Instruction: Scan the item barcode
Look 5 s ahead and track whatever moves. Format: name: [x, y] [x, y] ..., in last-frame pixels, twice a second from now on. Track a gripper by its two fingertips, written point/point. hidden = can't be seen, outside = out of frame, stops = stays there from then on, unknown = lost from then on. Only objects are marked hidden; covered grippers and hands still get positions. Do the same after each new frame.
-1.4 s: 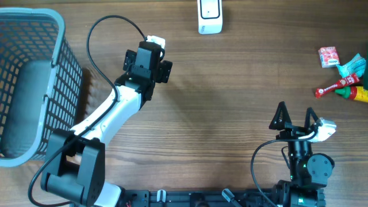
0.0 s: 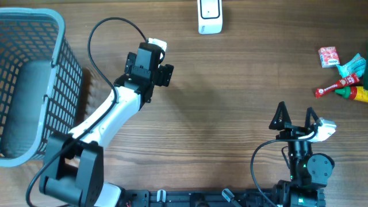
robot's left gripper: [138, 59]/[165, 68] [140, 59]/[168, 70] [116, 56]/[147, 64] [99, 57]/[135, 65] [100, 96]/[134, 104] [102, 107]/[133, 111] stops

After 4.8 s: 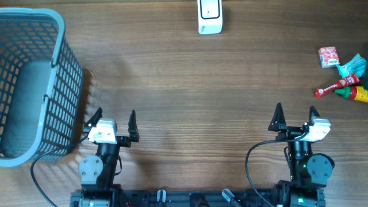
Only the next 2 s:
robot's right gripper: [279, 104]/[310, 106] [279, 104]/[310, 106] [267, 106]/[297, 104] stops

